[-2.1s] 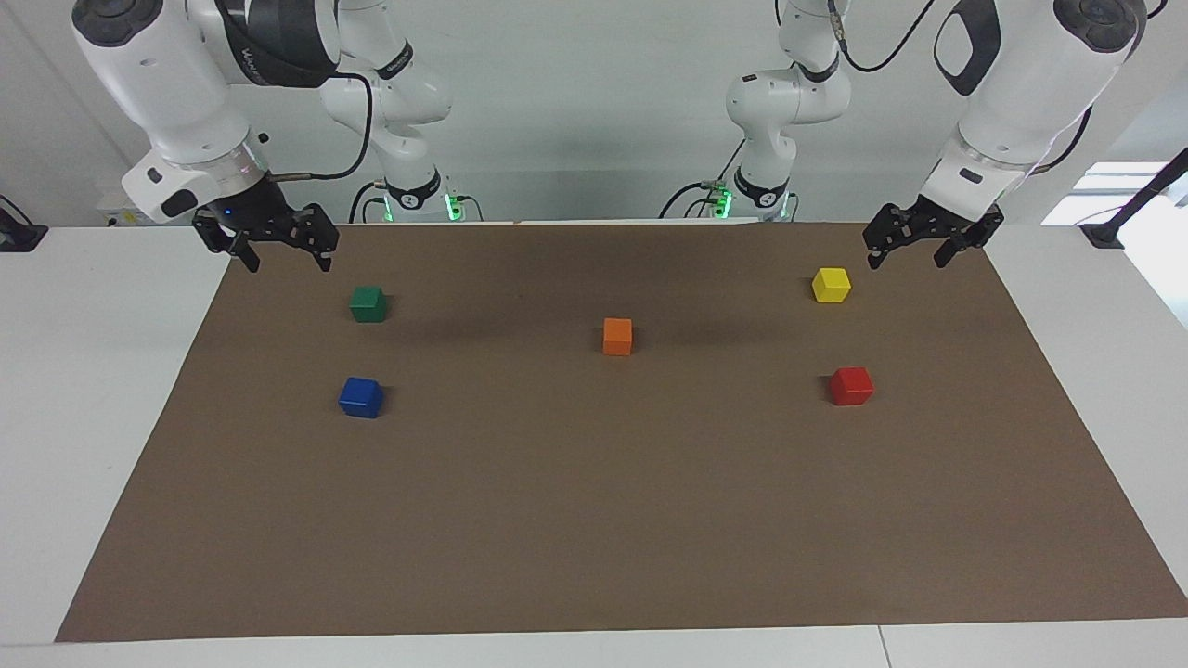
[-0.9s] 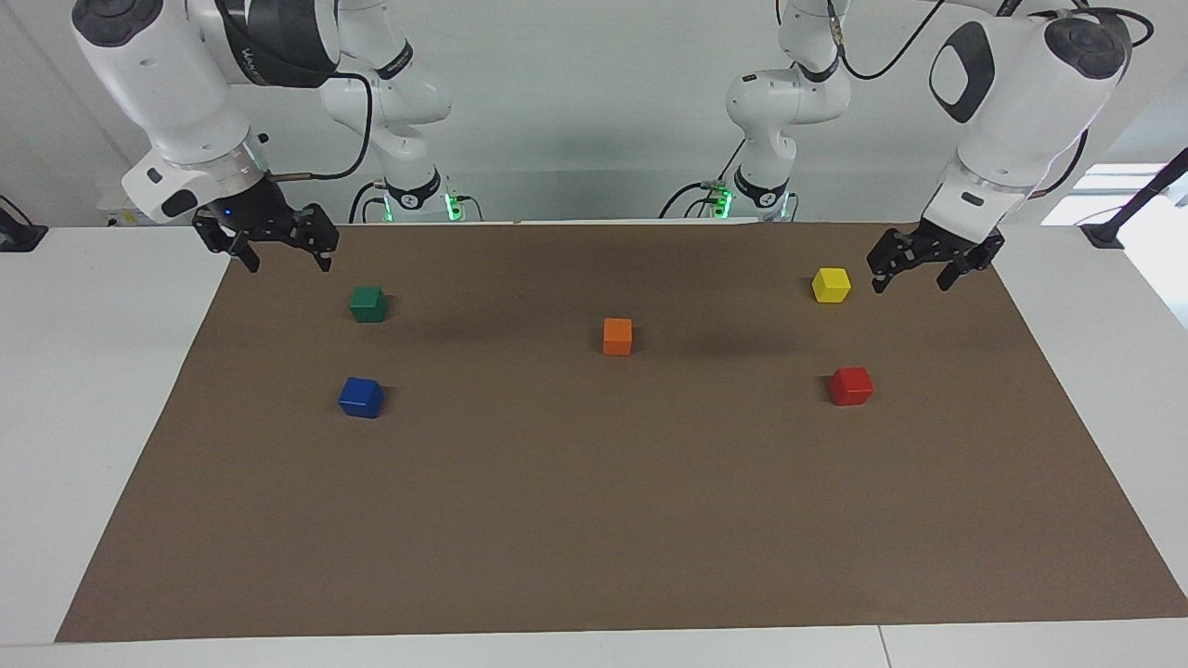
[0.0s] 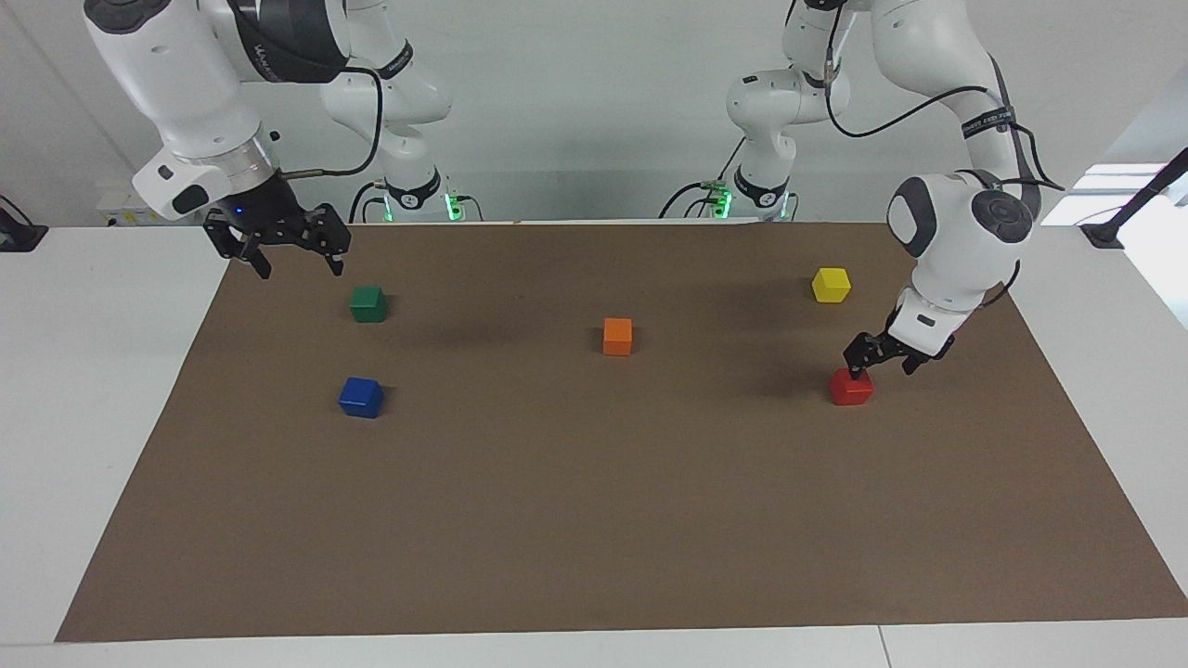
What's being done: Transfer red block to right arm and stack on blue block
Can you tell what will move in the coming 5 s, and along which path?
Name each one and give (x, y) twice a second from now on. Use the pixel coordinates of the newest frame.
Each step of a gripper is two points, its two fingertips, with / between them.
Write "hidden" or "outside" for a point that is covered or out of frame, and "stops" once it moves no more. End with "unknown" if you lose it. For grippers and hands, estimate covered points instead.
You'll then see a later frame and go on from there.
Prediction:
red block: (850, 386) (850, 386) (847, 386) (846, 356) (816, 294) (758, 225) (722, 228) (660, 242) (625, 253) (618, 267) (618, 268)
robot's left gripper: (858, 376)/(908, 370) (836, 388)/(883, 382) (824, 391)/(859, 387) (828, 359)/(852, 352) (800, 286)/(815, 271) (733, 234)/(734, 209) (703, 253)/(694, 223) (656, 269)/(642, 240) (622, 273)/(607, 245) (616, 295)/(600, 267) (622, 296)/(605, 267)
robot's right gripper: (271, 274)/(338, 270) (397, 270)/(442, 237) (501, 284)/(504, 240) (552, 278)/(521, 241) (608, 272)/(567, 245) (635, 282)/(595, 256) (643, 279)/(602, 252) (646, 281)/(605, 253) (653, 283)/(613, 255) (656, 286)/(619, 259) (663, 286)/(642, 268)

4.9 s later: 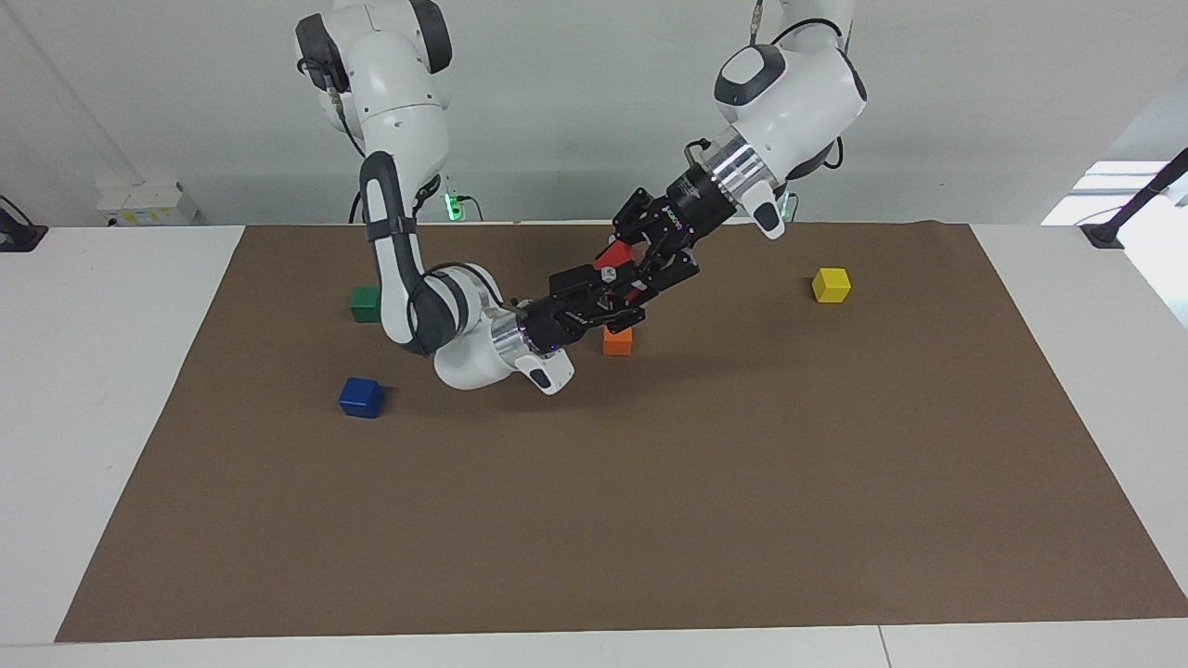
red block: (616, 267) (623, 270) (634, 275) (631, 280) (571, 286) (464, 310) (368, 324) (322, 349) (328, 383) (326, 393) (332, 398)
robot's left gripper: (618, 294)/(602, 266) (626, 297)/(609, 269) (687, 299)/(659, 252) (753, 314)/(733, 274) (826, 327)/(822, 293) (845, 325)/(880, 297) (870, 310)/(923, 292) (852, 303)/(906, 288) (838, 287)/(895, 277) (863, 274)/(925, 274) (863, 271)/(926, 271)
robot's right gripper: (660, 284)/(638, 267) (667, 287)/(646, 269) (672, 294)/(653, 276) (670, 299)/(653, 279) (600, 306)/(600, 282) (471, 343)/(486, 325) (339, 353)/(371, 345) (306, 373)/(345, 372) (321, 414)/(357, 413) (308, 425)/(343, 423) (317, 426)/(351, 424)

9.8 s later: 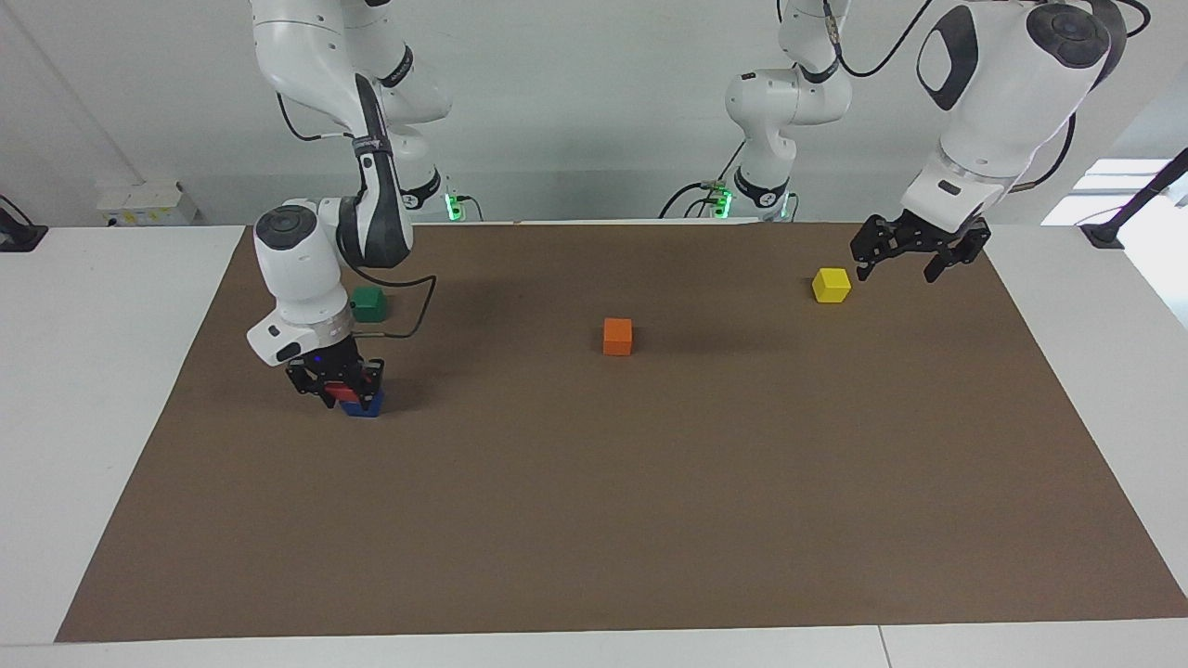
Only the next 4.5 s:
robot's right gripper: (332, 407)/(364, 408) (332, 407)/(364, 408) (330, 406)/(367, 407) (318, 400)/(372, 402) (303, 351)/(365, 353) (295, 287)/(360, 286) (289, 276)/(354, 275) (270, 278)/(335, 279) stops

